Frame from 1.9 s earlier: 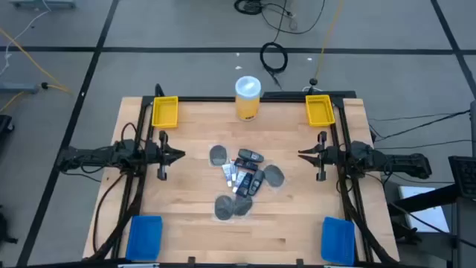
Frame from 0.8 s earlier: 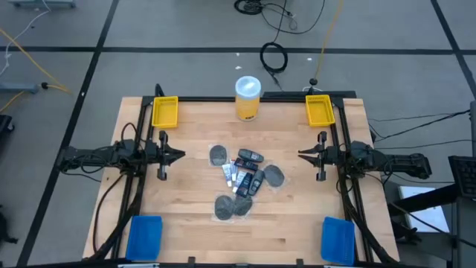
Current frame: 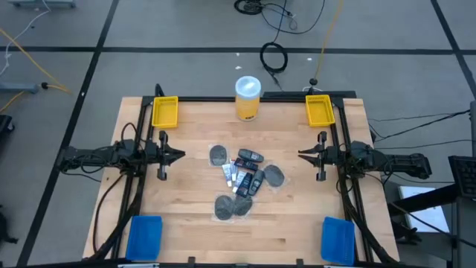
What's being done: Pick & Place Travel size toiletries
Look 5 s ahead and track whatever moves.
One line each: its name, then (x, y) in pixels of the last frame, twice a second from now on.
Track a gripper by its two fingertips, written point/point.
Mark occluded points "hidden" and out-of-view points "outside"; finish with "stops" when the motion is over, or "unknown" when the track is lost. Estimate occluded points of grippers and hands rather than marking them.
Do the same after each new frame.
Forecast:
grey round pad in plastic wrap: (274, 176) (274, 176) (274, 176) (274, 176) (274, 176) (274, 176) (272, 176) (274, 174) (262, 156) (255, 147) (252, 148)
robot's left gripper: (186, 153)/(186, 154) (186, 153)/(186, 154) (185, 151)/(185, 152) (183, 147)/(184, 148) (184, 147)/(184, 148) (184, 147)/(184, 148) (186, 146)/(186, 147) (199, 149)/(199, 150) (229, 146)/(230, 149) (248, 140)/(251, 152) (253, 148)/(253, 150)
robot's right gripper: (297, 157)/(298, 155) (297, 156)/(298, 154) (299, 155)/(299, 152) (305, 153)/(305, 151) (289, 153)/(289, 149) (274, 171)/(276, 161) (270, 173)/(272, 163) (274, 164)/(275, 163) (266, 143)/(266, 143) (260, 139)/(260, 139) (259, 145)/(260, 144)

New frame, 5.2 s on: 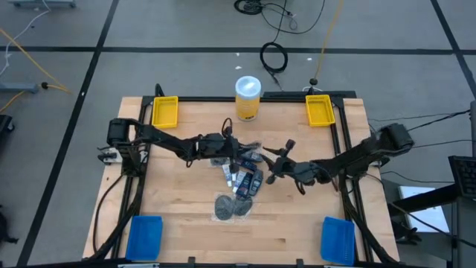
grey round pad in plastic wrap: (251, 149) (249, 152) (246, 156) (287, 192) (327, 228) hidden hidden hidden hidden hidden (329, 229)
blue plastic basket: (338, 240) (338, 240) (338, 240) (338, 240) (338, 240) (338, 240) (333, 231) stops
robot's left gripper: (249, 147)/(250, 149) (248, 154)/(248, 156) (249, 154)/(249, 156) (245, 144)/(246, 158) (245, 135)/(248, 151) (245, 132)/(249, 147) (245, 132)/(249, 147) (246, 133)/(249, 149) (245, 135)/(248, 150) (229, 144)/(233, 159) (242, 172)/(242, 187)
robot's right gripper: (261, 153)/(264, 148) (256, 162)/(257, 149) (250, 158)/(250, 155) (271, 184)/(271, 183) (323, 222)/(323, 221) (337, 227)/(338, 226) (334, 213)/(334, 212) (327, 231)/(330, 221) (299, 216)/(303, 204) (264, 188)/(267, 177) (263, 181)/(267, 170)

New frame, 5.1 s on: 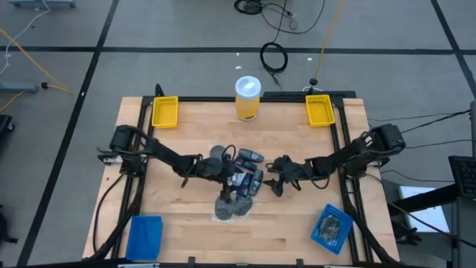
grey toiletry bottle: (256, 182) (257, 182) (255, 184) (250, 181) (249, 174) (249, 174) hidden hidden hidden hidden hidden
robot's left gripper: (245, 174)/(245, 189) (255, 179)/(254, 189) (254, 178)/(254, 184) (252, 169)/(249, 184) (252, 168)/(252, 179) (252, 170)/(252, 177) (245, 166)/(245, 174) (191, 122)/(197, 128) (163, 104)/(170, 106) (165, 109)/(172, 111) (164, 111)/(173, 114)
robot's right gripper: (262, 181)/(267, 170) (257, 187)/(259, 174) (258, 187)/(259, 178) (257, 183)/(257, 175) (255, 177)/(256, 168) (255, 177)/(256, 168) (255, 176)/(256, 161) (253, 178)/(255, 162) (253, 180)/(254, 164) stops

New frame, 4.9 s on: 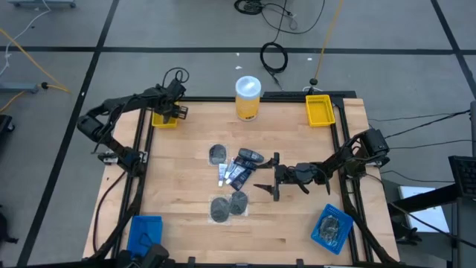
small white tube: (222, 175) (222, 175) (222, 175) (222, 175) (222, 175) (226, 177) (215, 185) (202, 194) hidden hidden hidden
robot's left gripper: (164, 111)/(172, 113) (163, 110)/(174, 114) (204, 121)/(210, 130) (223, 154)/(225, 164) (217, 170)/(223, 178) (223, 174)/(228, 180) (218, 174)/(219, 177) (187, 204)/(188, 207) (133, 247)/(137, 248) (136, 231)/(139, 232) (141, 232)/(145, 233)
robot's right gripper: (254, 183)/(254, 167) (254, 183)/(255, 167) (258, 181)/(258, 166) (260, 167)/(267, 154) (259, 171)/(267, 160) (259, 172)/(267, 160) (259, 172)/(267, 160) (259, 171)/(267, 160) (257, 167)/(265, 156) stops

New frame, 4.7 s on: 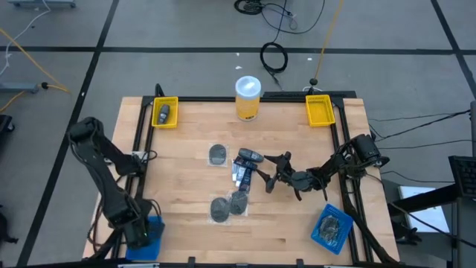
robot's left gripper: (139, 231)/(142, 232) (142, 232)/(146, 233) (146, 226)/(159, 231) (198, 175)/(202, 185) (223, 152)/(225, 159) (215, 139)/(219, 145) (209, 125)/(214, 128) (211, 127)/(216, 131) (213, 127)/(217, 131) (215, 132)/(219, 136) (215, 132)/(219, 136)
robot's right gripper: (256, 168)/(264, 157) (255, 169)/(263, 157) (254, 171)/(261, 159) (252, 184)/(255, 169) (256, 163)/(264, 149) (273, 149)/(280, 138) (268, 159)/(271, 148) (253, 179)/(252, 165) (238, 182)/(235, 170) (240, 184)/(236, 174) (246, 178)/(242, 167)

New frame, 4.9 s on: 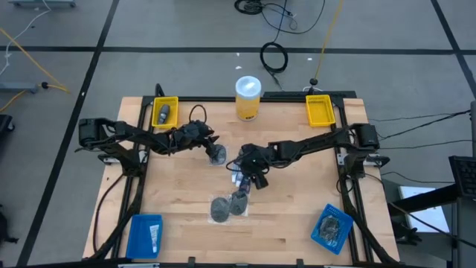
dark blue toiletry bottle: (245, 183) (245, 183) (246, 183) (246, 182) (252, 176) (278, 152) (304, 129) (317, 116) (322, 112) hidden hidden
robot's right gripper: (244, 176)/(240, 165) (249, 190)/(242, 175) (249, 187)/(242, 174) (254, 189)/(247, 177) (253, 184)/(251, 177) (254, 175)/(255, 169) (298, 128)/(303, 127) (318, 119)/(323, 119) (321, 114)/(326, 114) (324, 109)/(330, 110) (321, 109)/(327, 110)

